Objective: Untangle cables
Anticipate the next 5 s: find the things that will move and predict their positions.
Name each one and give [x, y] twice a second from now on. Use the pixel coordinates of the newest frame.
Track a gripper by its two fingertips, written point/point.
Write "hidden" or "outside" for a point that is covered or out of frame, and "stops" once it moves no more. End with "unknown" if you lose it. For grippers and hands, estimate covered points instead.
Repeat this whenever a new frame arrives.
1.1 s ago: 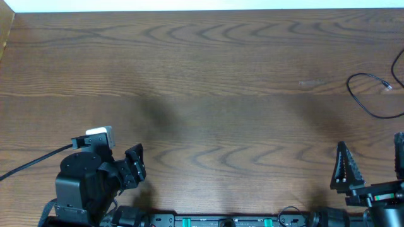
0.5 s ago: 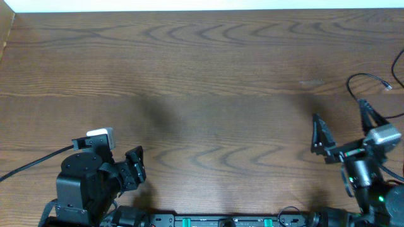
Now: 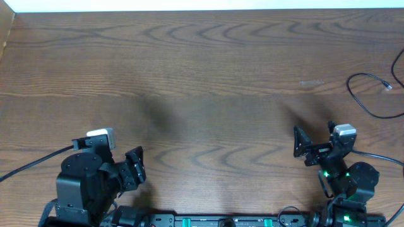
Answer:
robot's left gripper: [112, 153]/[140, 149] [112, 153]/[140, 149] [112, 152]/[140, 149] [112, 148]/[140, 145] [108, 142]/[136, 139] [77, 187]/[114, 181] [82, 177]/[116, 168] [116, 131]/[147, 128] [124, 126]/[155, 126] [127, 133]/[157, 132] [125, 136]/[156, 135]
robot's right gripper: [296, 126]/[327, 122] [297, 135]/[327, 134] [297, 135]/[328, 134] [295, 133]/[328, 129] [289, 134]/[322, 126] stops

